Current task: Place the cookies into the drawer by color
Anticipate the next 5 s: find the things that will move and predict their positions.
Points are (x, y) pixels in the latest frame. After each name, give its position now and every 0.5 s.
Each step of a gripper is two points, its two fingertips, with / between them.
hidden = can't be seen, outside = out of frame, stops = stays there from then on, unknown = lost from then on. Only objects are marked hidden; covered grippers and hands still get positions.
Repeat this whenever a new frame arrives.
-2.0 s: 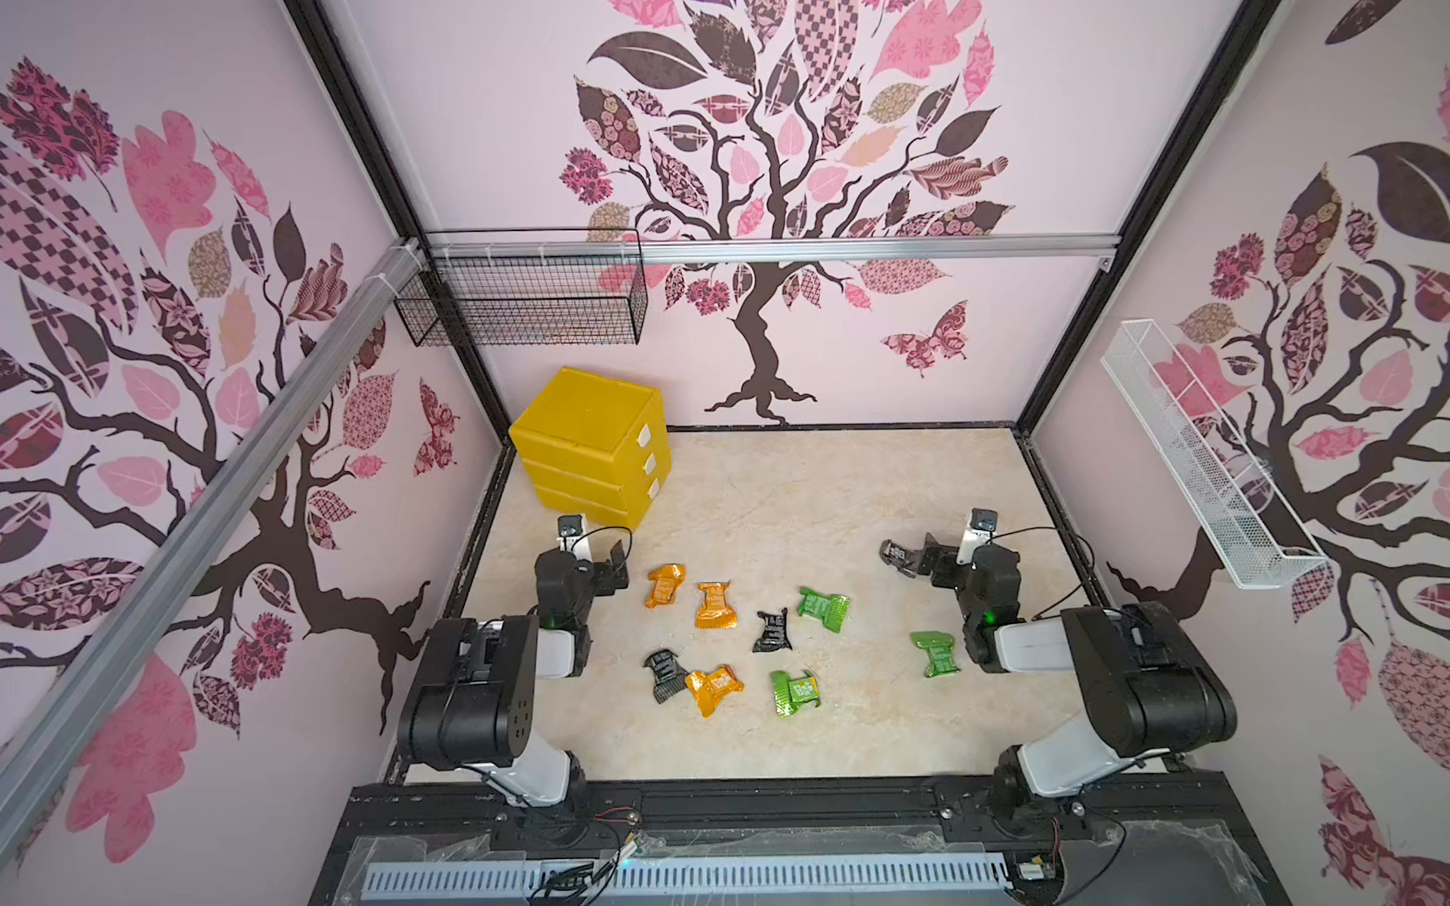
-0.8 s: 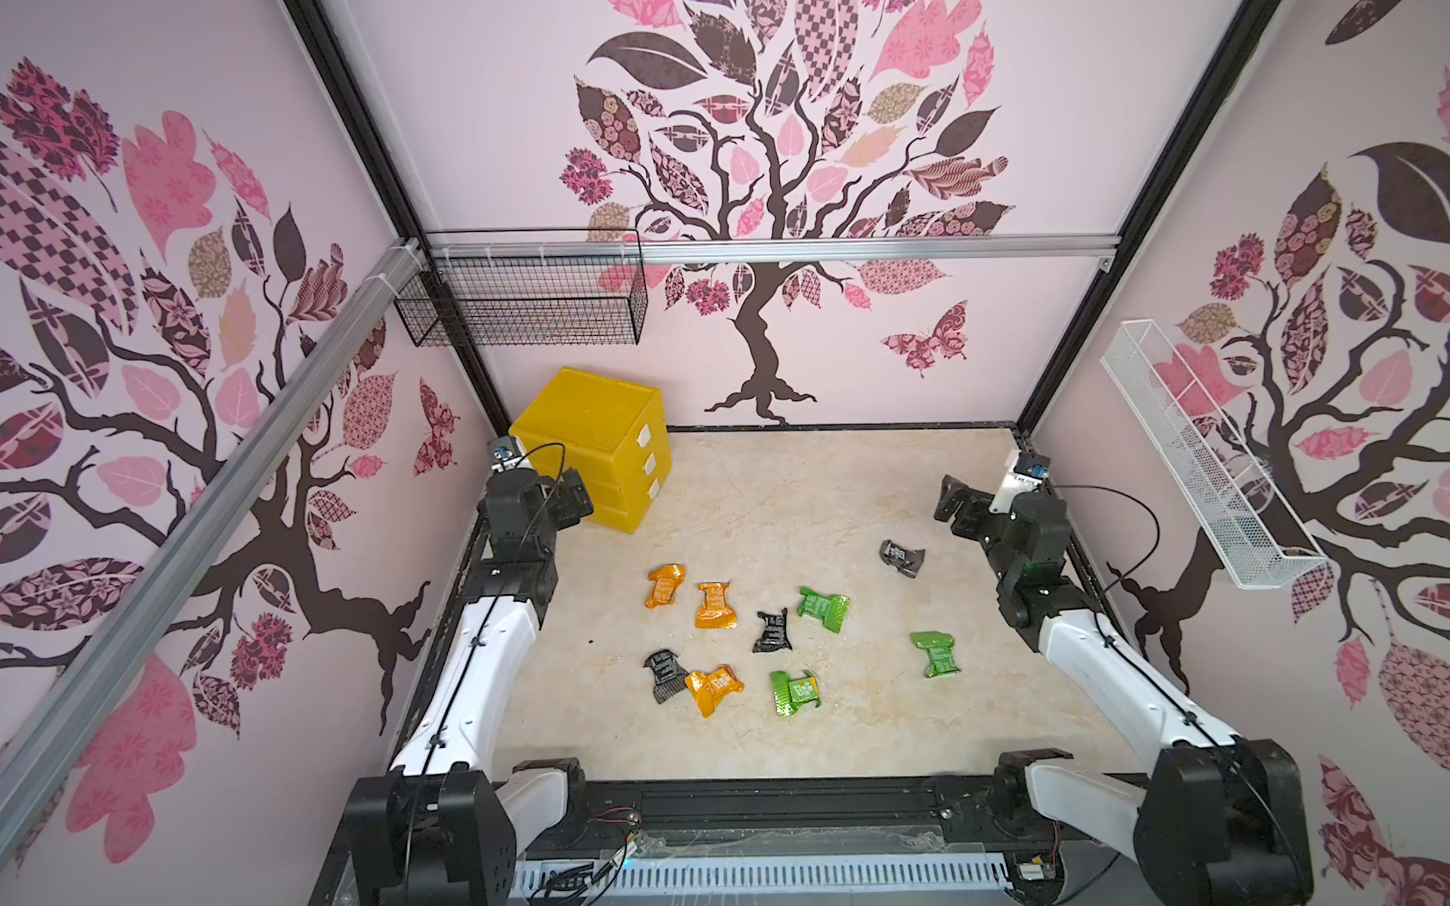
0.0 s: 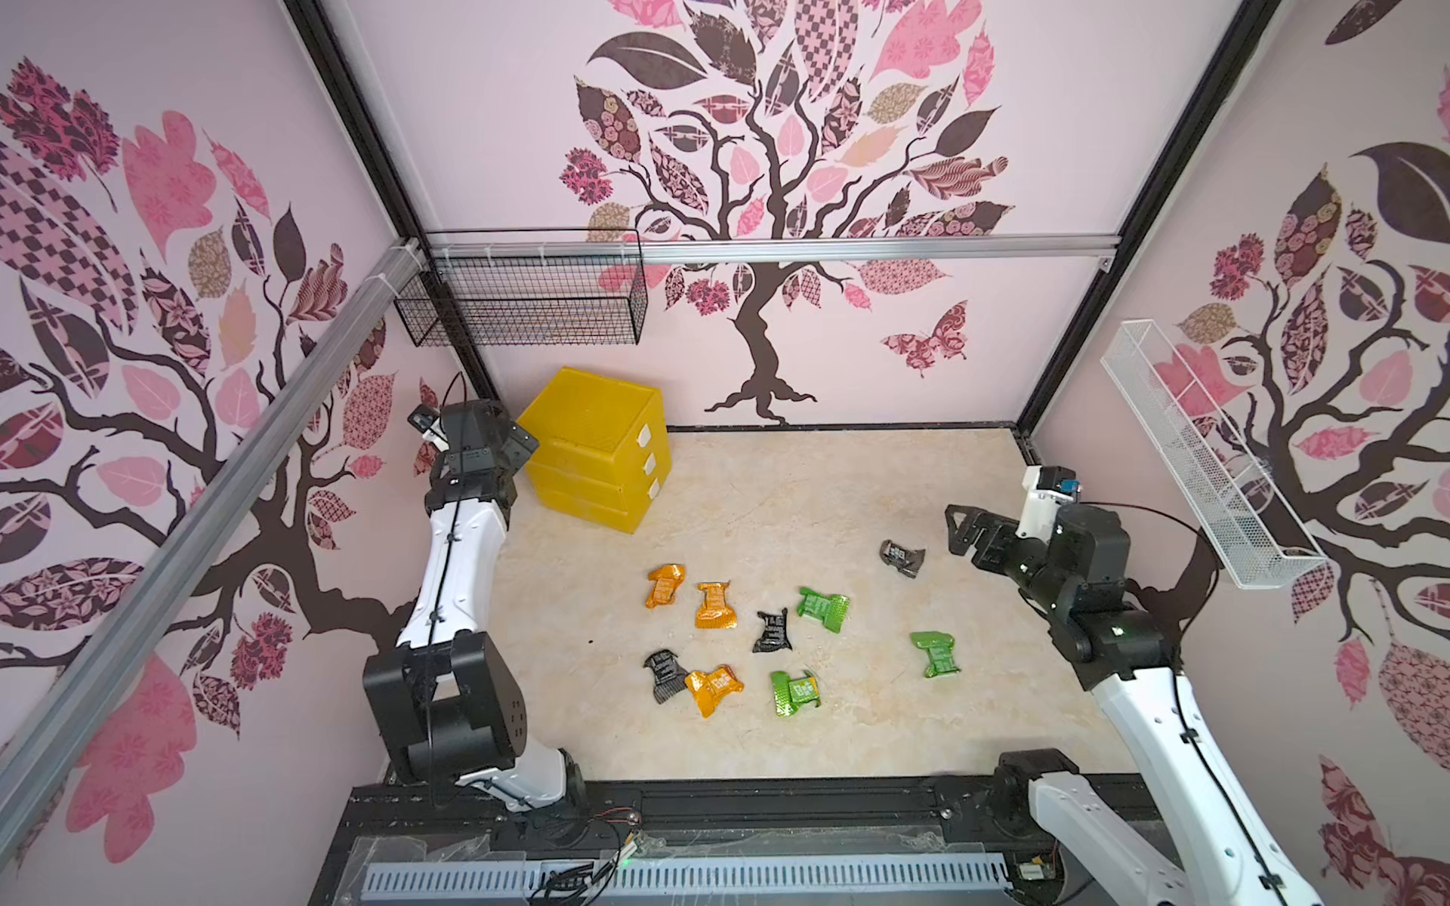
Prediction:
yellow drawer cabinet: (594, 448) (594, 448) (605, 444) (658, 427) (665, 427) (662, 434) (669, 438) (684, 439) (734, 449) (794, 460) (801, 465)
yellow drawer with white handle: (594, 428) (594, 428) (605, 424) (658, 408) (665, 407) (662, 413) (668, 417) (682, 419) (732, 431) (794, 442) (803, 447)
robot's left gripper: (471, 473)/(509, 430) (495, 456)/(524, 414) (532, 442)/(557, 408) (618, 433)/(645, 404) (607, 442)/(638, 406) (572, 443)/(602, 405) (589, 435)/(616, 400) (617, 429)/(642, 399) (687, 432)/(716, 407) (739, 436)/(770, 414) (738, 442)/(775, 419)
robot's right gripper: (949, 510)/(1002, 522) (954, 541)/(1011, 552) (944, 535)/(998, 544) (882, 482)/(925, 485) (796, 374)/(830, 375) (735, 361)/(760, 367) (701, 380)/(723, 386) (713, 398)/(729, 405) (777, 431)/(797, 438) (824, 451)/(850, 460) (830, 458)/(858, 467)

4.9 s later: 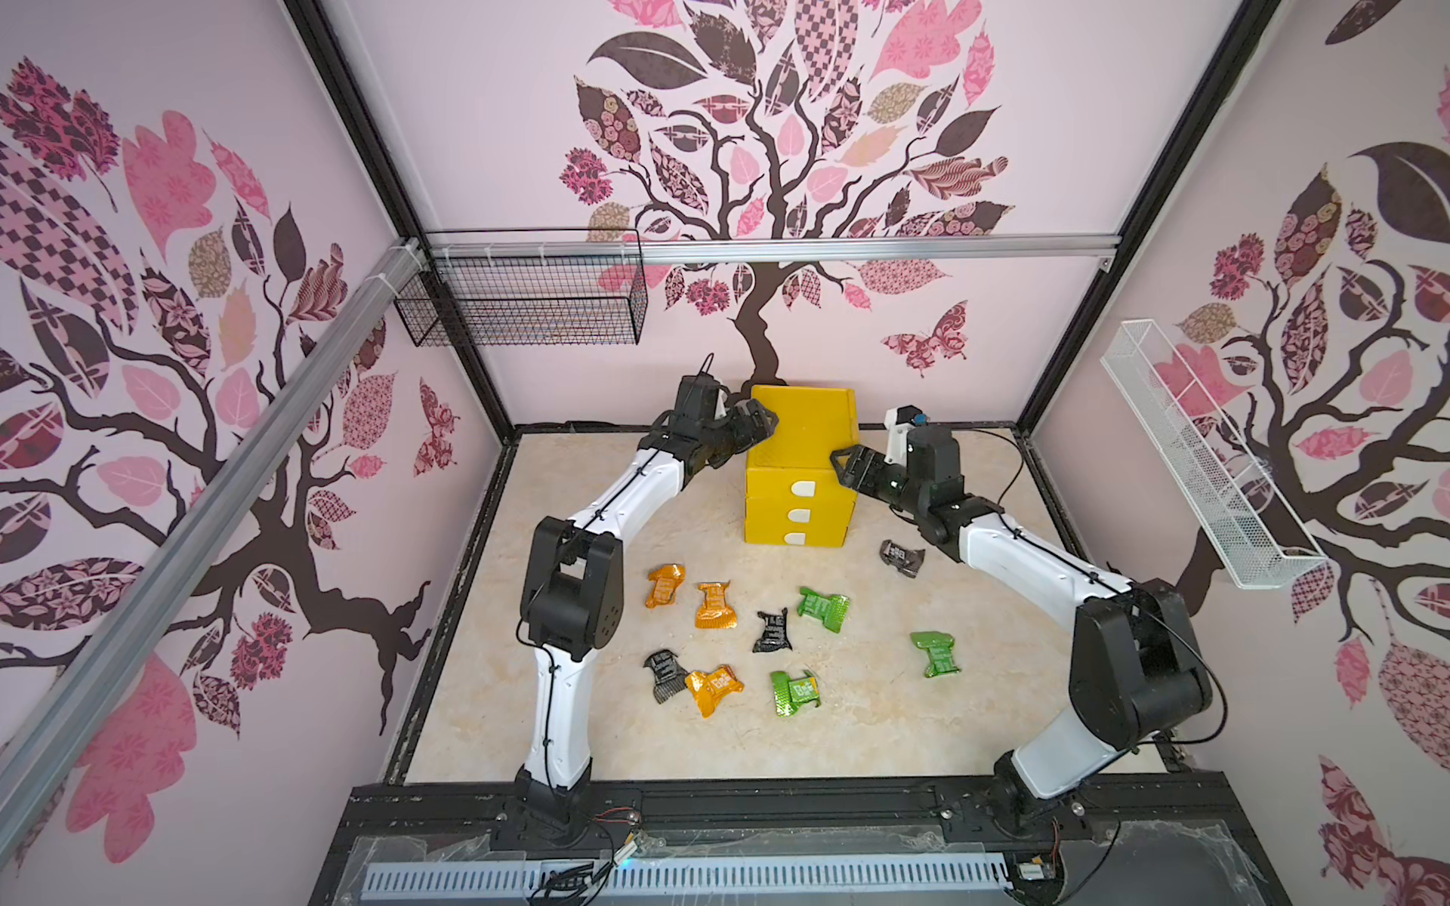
robot's left gripper: (739, 441)/(775, 417) (745, 446)/(781, 422) (753, 449)/(789, 425) (703, 438)/(748, 423) (668, 464)/(722, 472) (643, 511)/(695, 530) (661, 500)/(713, 523) (700, 435)/(753, 441) (724, 445)/(775, 447) (732, 458)/(781, 459) (733, 458)/(782, 460)
robot's right gripper: (829, 456)/(856, 465) (833, 462)/(864, 471) (842, 464)/(876, 472) (879, 476)/(917, 485) (853, 511)/(878, 530) (821, 504)/(833, 529) (825, 493)/(829, 519) (819, 484)/(818, 509) (823, 480)/(820, 503) stops

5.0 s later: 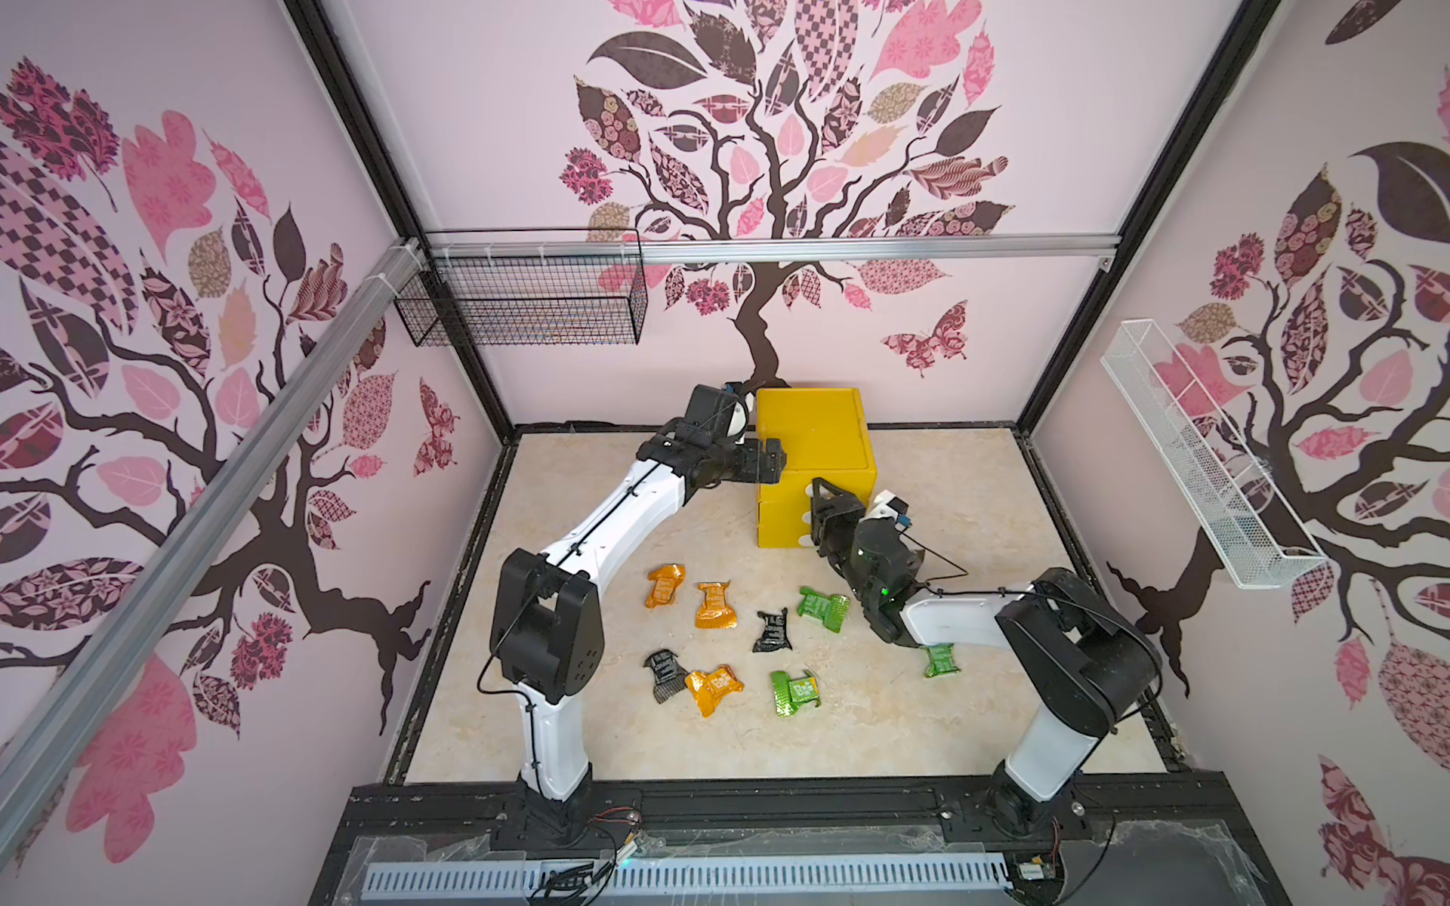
yellow drawer with white handle: (816, 451) (816, 452) (817, 463) (819, 489) (820, 508) stops
robot's left gripper: (733, 458)/(782, 460) (734, 458)/(782, 460) (734, 459)/(783, 461) (734, 460)/(784, 462) (736, 461)/(786, 464) (735, 463)/(785, 466) (731, 463)/(782, 468) (702, 478)/(756, 497) (654, 521)/(708, 545) (636, 541)/(687, 563) (642, 543)/(692, 566)
robot's right gripper: (818, 478)/(816, 493) (818, 479)/(817, 492) (819, 494)/(817, 506) (816, 519)/(816, 531) (818, 537)/(818, 549) (815, 542)/(819, 567) (864, 558)/(878, 584) (902, 572)/(947, 588) (922, 564)/(969, 584) (921, 565)/(961, 590) (914, 550)/(941, 574)

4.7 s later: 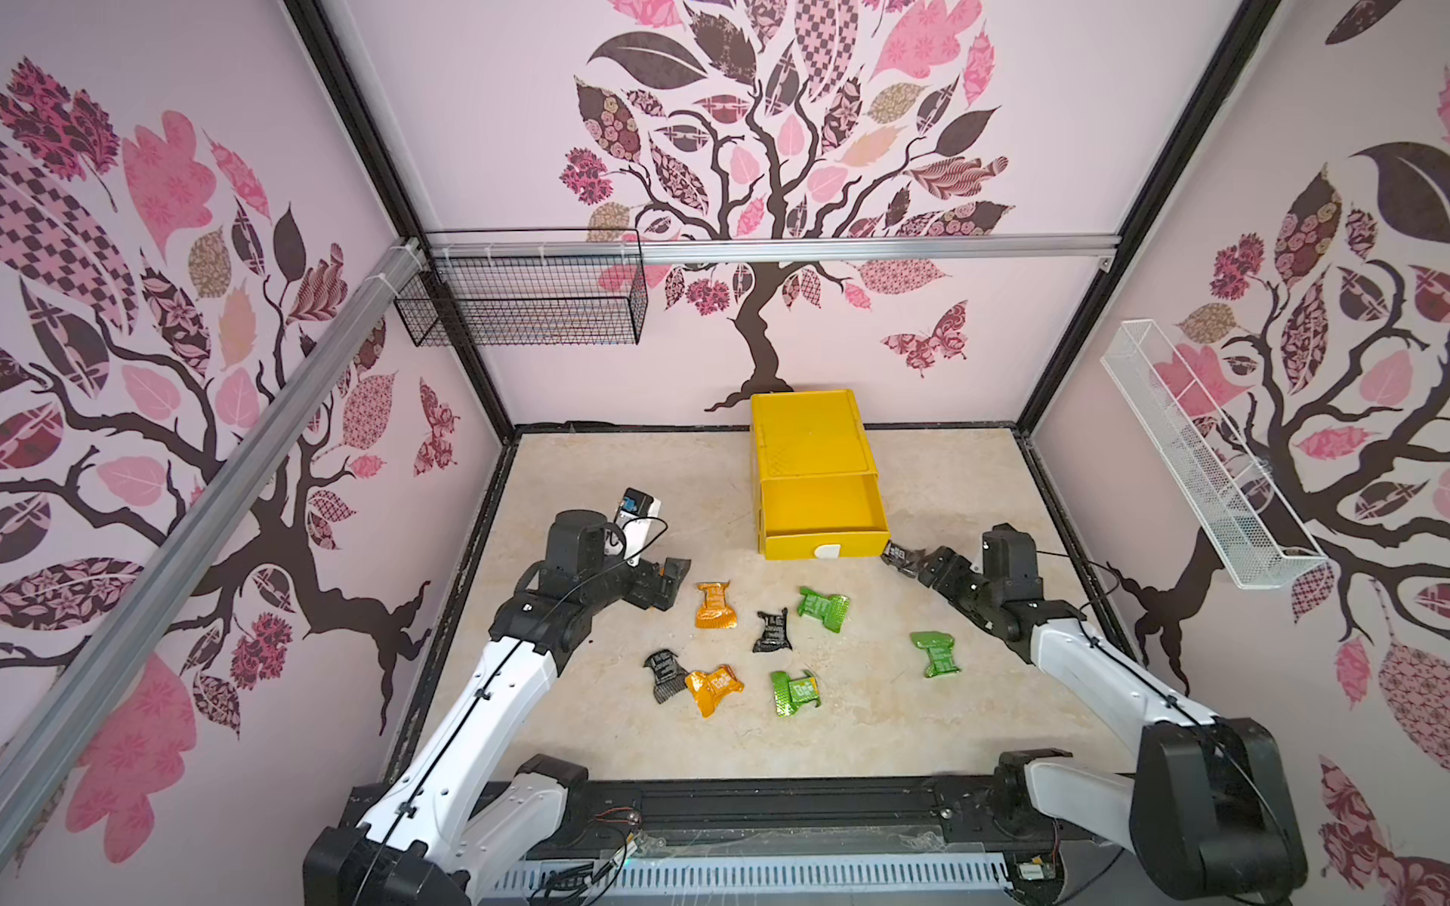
black cookie packet: (902, 557) (902, 557) (902, 557) (905, 555) (920, 546) (934, 525) (899, 485) (864, 495) (828, 504) (793, 514) (792, 518)
robot's right gripper: (920, 561)/(955, 587) (910, 548)/(935, 570) (908, 557)/(921, 570) (914, 561)/(914, 561) (929, 547)/(929, 547) (946, 526)/(946, 526) (910, 487)/(910, 487) (839, 491)/(839, 491) (814, 501)/(814, 501) (799, 509)/(799, 509) (799, 510)/(812, 512)

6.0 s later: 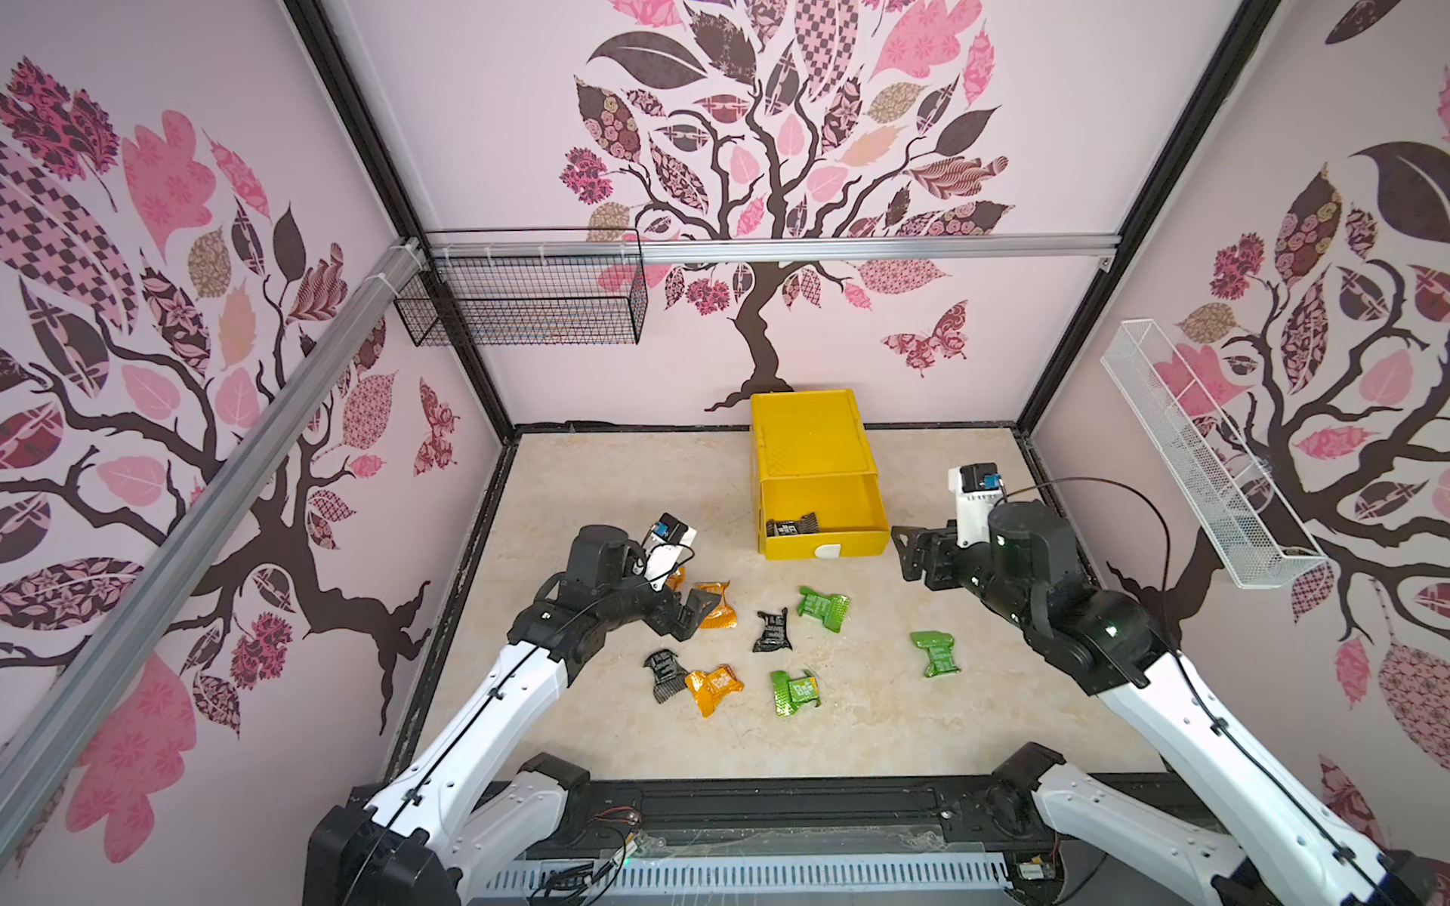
black cookie packet: (773, 630) (773, 630) (773, 630) (773, 630) (773, 630) (773, 630) (773, 631) (773, 633) (781, 621) (806, 584) (836, 538)
robot's left gripper: (679, 568)/(720, 600) (683, 575)/(722, 610) (710, 590)/(732, 643) (747, 630)/(745, 677) (776, 629)/(773, 663) (786, 634)/(783, 659) (785, 640)/(784, 651) (784, 643)/(784, 645) (800, 626)/(800, 628) (828, 585)/(828, 588) (856, 526)/(856, 528)
robot's right gripper: (893, 532)/(947, 524) (913, 582)/(974, 569) (903, 626)/(953, 595) stops

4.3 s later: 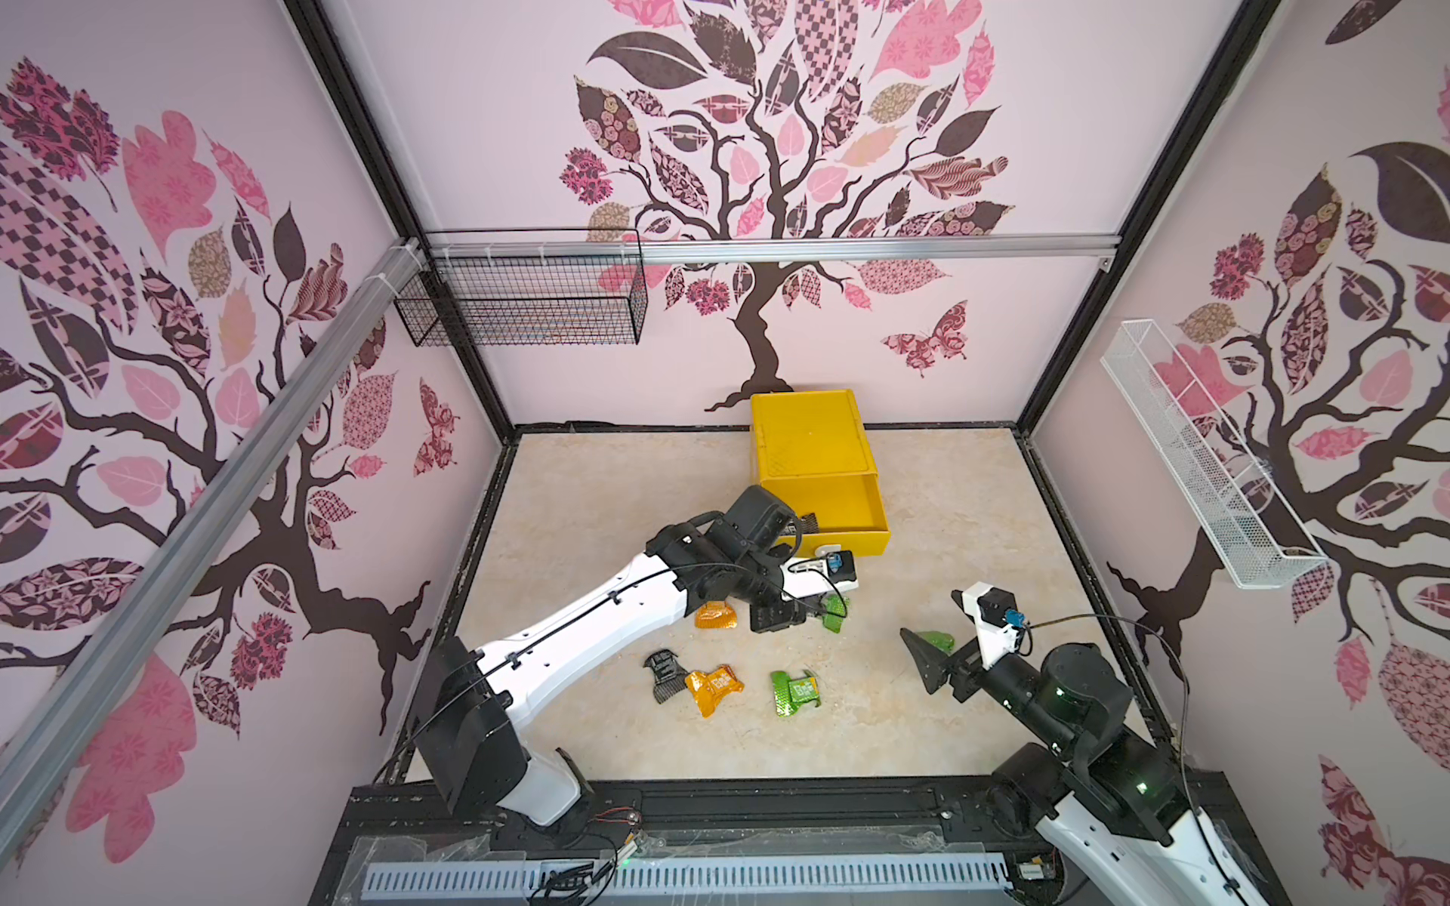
black cookie packet: (793, 605) (825, 554) (848, 520) stops
robot's left gripper: (816, 606)/(816, 609) (845, 554)/(845, 556) (865, 505)/(866, 508) (869, 496)/(869, 498) (861, 480)/(875, 509) (834, 454)/(866, 504) (727, 455)/(775, 501) (651, 483)/(705, 512) (608, 494)/(663, 506) (595, 496)/(652, 502) (591, 494)/(649, 499)
robot's right gripper: (900, 631)/(949, 594) (900, 631)/(949, 594) (901, 631)/(950, 594) (901, 632)/(950, 594) (902, 632)/(951, 594) (901, 632)/(950, 594) (890, 638)/(935, 598) (853, 640)/(890, 593) (762, 684)/(794, 627) (697, 673)/(733, 634) (649, 673)/(688, 639)

